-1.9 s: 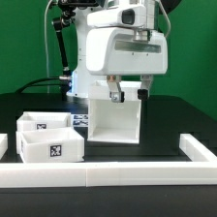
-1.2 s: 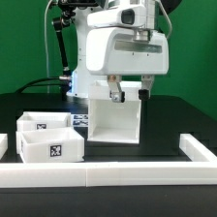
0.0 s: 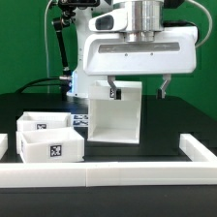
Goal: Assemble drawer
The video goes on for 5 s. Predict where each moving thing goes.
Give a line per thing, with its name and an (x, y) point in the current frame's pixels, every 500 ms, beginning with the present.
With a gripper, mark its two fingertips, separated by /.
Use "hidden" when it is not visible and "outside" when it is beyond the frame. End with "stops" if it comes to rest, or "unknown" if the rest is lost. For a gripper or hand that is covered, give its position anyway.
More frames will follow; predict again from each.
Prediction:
white drawer housing: (115, 112) (115, 112) (115, 112) (115, 112) (115, 112) (115, 112) (114, 112) (118, 115) (122, 119) (131, 126) (136, 129)
gripper: (122, 98)/(157, 97) (125, 76)/(159, 76) (125, 76)/(158, 76) (124, 81)/(154, 81) (127, 91)/(157, 91) (135, 92)/(147, 92) (140, 92)/(142, 92) (140, 92)/(142, 92) (150, 98)/(152, 98) (160, 103)/(162, 103) (169, 106)/(171, 106)

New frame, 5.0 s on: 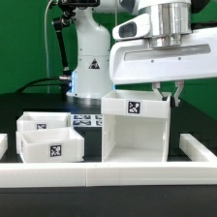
white drawer housing: (136, 129) (146, 126) (154, 124) (160, 124) (166, 127) (172, 131) (174, 133) stops
gripper: (169, 106)/(171, 106) (172, 105)/(174, 104) (178, 108)/(180, 108) (177, 108)/(178, 108) (178, 110)/(179, 110) (186, 115)/(187, 115) (189, 117)/(191, 117) (180, 108)/(198, 110) (172, 91)/(199, 88) (166, 93)/(198, 88) (153, 91)/(193, 84)

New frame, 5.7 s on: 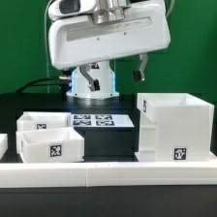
white drawer with knob: (50, 146) (50, 146) (50, 146) (50, 146) (50, 146) (50, 146) (50, 146) (51, 146) (53, 146) (62, 141) (72, 137)
gripper: (102, 89)/(138, 81) (93, 93)/(126, 86) (74, 110)/(105, 105) (60, 125)/(91, 119) (59, 129)/(90, 123) (57, 145)/(87, 139) (59, 148)/(89, 142) (69, 146)/(77, 145) (72, 145)/(74, 145) (84, 138)/(86, 137) (83, 135)/(85, 134)

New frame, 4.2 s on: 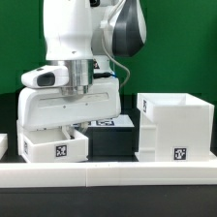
white drawer with knob: (53, 146) (68, 137) (74, 138) (80, 139) (88, 140) (102, 143) (106, 144) (112, 146) (115, 149) (117, 152) (117, 152)
gripper: (72, 145)/(74, 145) (84, 134)/(86, 133) (83, 134)/(85, 134) (79, 135)/(79, 134) (80, 135)/(81, 134) (92, 138)/(92, 137) (91, 139)/(91, 138) (98, 141)/(98, 140) (100, 145)/(100, 144) (102, 148)/(102, 147) (102, 148)/(101, 147)

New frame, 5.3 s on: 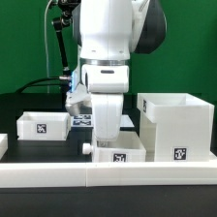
white drawer with knob: (117, 152) (118, 151) (118, 151) (122, 151) (126, 151) (125, 151) (124, 151) (124, 151) (125, 152) stops
gripper: (102, 147)/(102, 146) (103, 146)/(102, 145) (102, 148)/(102, 147) (107, 147)/(107, 147) (110, 148)/(109, 147) (111, 148)/(111, 148) (109, 148)/(109, 147) stops

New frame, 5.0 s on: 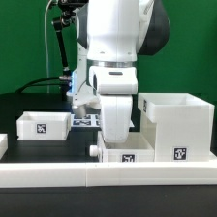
white drawer with knob: (125, 153) (126, 151) (126, 152) (128, 152) (130, 152) (130, 153) (130, 154) stops
gripper: (108, 149)/(108, 148) (109, 147)/(109, 147) (109, 147)/(108, 146) (111, 148)/(110, 147) (114, 150)/(114, 149) (115, 150)/(115, 150) (114, 151)/(114, 150) (114, 151)/(112, 142) (101, 139)/(100, 130) (85, 138)/(86, 128) (69, 156)/(69, 144)

